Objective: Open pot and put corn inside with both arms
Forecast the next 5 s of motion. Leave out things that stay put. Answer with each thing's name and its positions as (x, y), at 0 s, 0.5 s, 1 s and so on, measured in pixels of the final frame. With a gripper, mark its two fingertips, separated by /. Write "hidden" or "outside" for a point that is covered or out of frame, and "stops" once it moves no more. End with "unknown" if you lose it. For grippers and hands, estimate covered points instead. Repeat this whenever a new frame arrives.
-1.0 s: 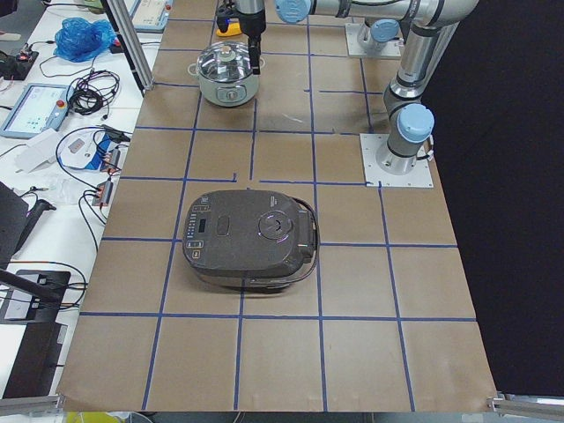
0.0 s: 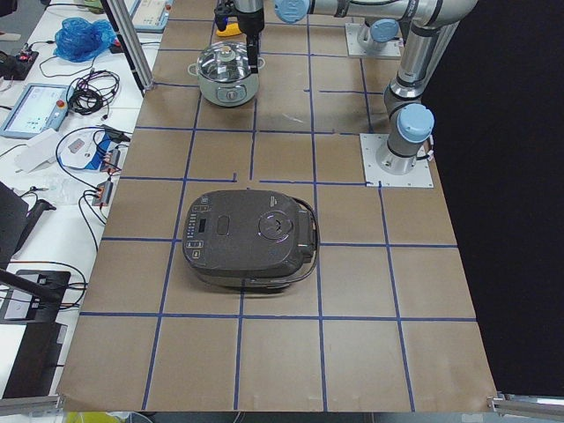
glass pot lid: (227, 62) (227, 62) (227, 62) (227, 62) (227, 62) (227, 62) (227, 62) (227, 62) (226, 58) (218, 79) (215, 107)
yellow corn cob: (230, 30) (230, 30) (230, 29) (230, 29) (230, 28) hidden hidden hidden (235, 11) (233, 34) (231, 54)
left gripper: (254, 72)/(254, 64) (240, 57)/(240, 50) (231, 51)/(232, 44) (225, 52)/(227, 45) (220, 52)/(222, 45) (220, 53)/(221, 47) (222, 55)/(223, 49) (224, 56)/(224, 52) (223, 51)/(223, 47) (215, 74)/(216, 69) (213, 103)/(213, 98)
right gripper: outside outside outside outside (228, 30)/(229, 25) (228, 29)/(229, 24) (228, 28)/(229, 23) (228, 27)/(229, 21) (232, 17)/(233, 11) (230, 36)/(231, 31) (228, 55)/(229, 50)

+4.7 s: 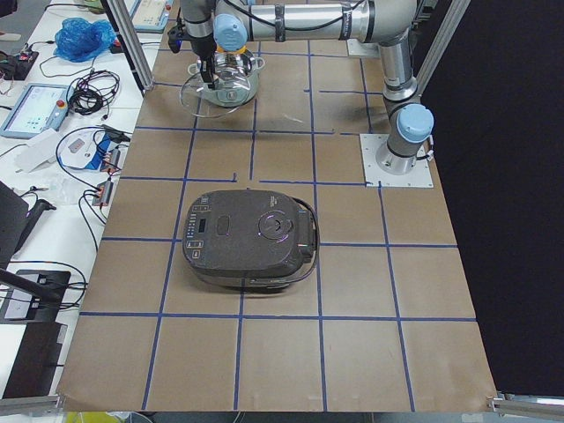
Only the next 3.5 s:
glass pot lid: (213, 93) (217, 117) (220, 142) (222, 156) stops
yellow corn cob: (231, 48) (231, 57) (231, 66) (231, 71) hidden (230, 76) stops
left gripper: (211, 88)/(211, 84) (214, 114)/(215, 109) (217, 140)/(218, 134) (220, 149)/(221, 142) (226, 131)/(227, 122) (245, 100)/(245, 92) (254, 85)/(254, 76) (255, 81)/(255, 73)
right gripper: (228, 50)/(229, 45) (228, 59)/(229, 54) (228, 68)/(228, 63) (227, 63)/(228, 57) (227, 45)/(228, 38) outside outside outside

